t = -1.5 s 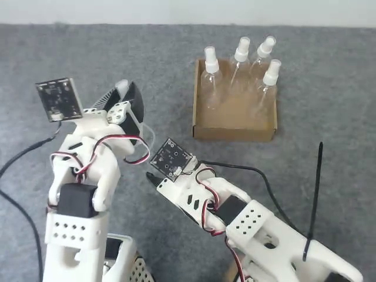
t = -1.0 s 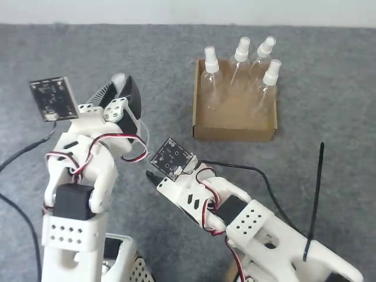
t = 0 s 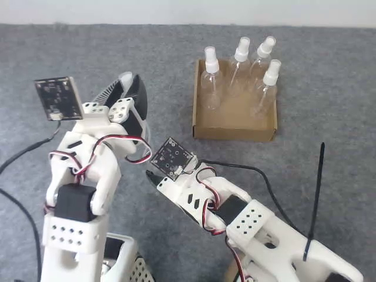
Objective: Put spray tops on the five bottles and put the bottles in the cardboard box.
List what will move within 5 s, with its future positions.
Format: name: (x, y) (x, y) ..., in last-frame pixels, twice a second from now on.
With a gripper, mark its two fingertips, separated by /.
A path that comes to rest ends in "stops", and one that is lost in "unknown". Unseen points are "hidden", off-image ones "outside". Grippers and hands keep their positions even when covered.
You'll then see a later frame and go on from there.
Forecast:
white spray top with tube: (130, 97) (132, 99) (134, 102) (130, 97) (121, 87) (123, 88) (138, 104) (154, 121) (160, 126) (162, 125) (166, 125)
clear plastic bottle: (165, 165) (165, 163) (164, 161) (164, 160) (164, 160) (164, 159) (166, 157) (167, 155) (168, 151) (169, 149) (172, 148)
left gripper: (120, 80)/(137, 74) (122, 83)/(139, 77) (123, 86)/(140, 80) (118, 81)/(135, 75) (108, 70)/(126, 63) (109, 70)/(127, 65) (126, 88)/(145, 85) (144, 106)/(162, 106) (151, 114)/(175, 116) (135, 98)/(164, 101) (128, 93)/(158, 96)
right gripper: (145, 170)/(165, 149) (146, 167)/(166, 145) (148, 164)/(166, 141) (148, 162)/(166, 140) (148, 161)/(167, 140) (149, 160)/(168, 139) (152, 159)/(170, 137) (155, 157)/(172, 135) (155, 150)/(174, 131) (154, 146)/(176, 128) (157, 144)/(179, 127)

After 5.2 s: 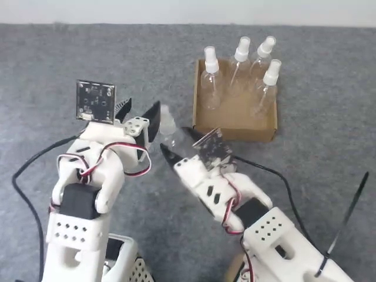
white spray top with tube: (168, 125) (160, 93) (147, 74) (188, 79) (227, 81) (221, 84) (219, 89) hidden hidden hidden (226, 86)
clear plastic bottle: (174, 147) (168, 118) (158, 103) (190, 103) (223, 102) (219, 104) (217, 109) (219, 108) (222, 108) stops
left gripper: (131, 98)/(159, 100) (136, 114)/(169, 124) (140, 126)/(177, 145) (127, 126)/(163, 136) (107, 123)/(135, 124) (105, 121)/(124, 120) (105, 121)/(124, 120) (105, 121)/(124, 121) (106, 122)/(124, 121) (101, 127)/(120, 126) (98, 139)/(117, 137)
right gripper: (160, 143)/(182, 127) (152, 115)/(176, 101) (142, 100)/(166, 86) (176, 93)/(202, 83) (210, 85)/(236, 80) (207, 90)/(232, 86) (205, 98)/(229, 92) (206, 94)/(233, 88) (207, 89)/(237, 85) (221, 109)/(248, 105) (239, 146)/(259, 141)

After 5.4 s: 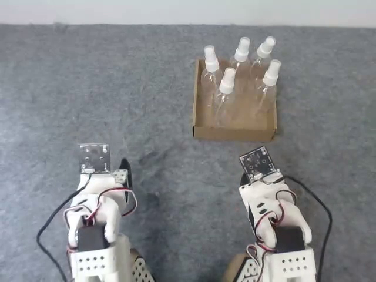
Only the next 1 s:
left gripper: (109, 159)/(125, 158) (119, 177)/(129, 177) (119, 177)/(129, 177)
right gripper: (243, 173)/(254, 168) (246, 197)/(253, 193) (246, 197)/(253, 193)

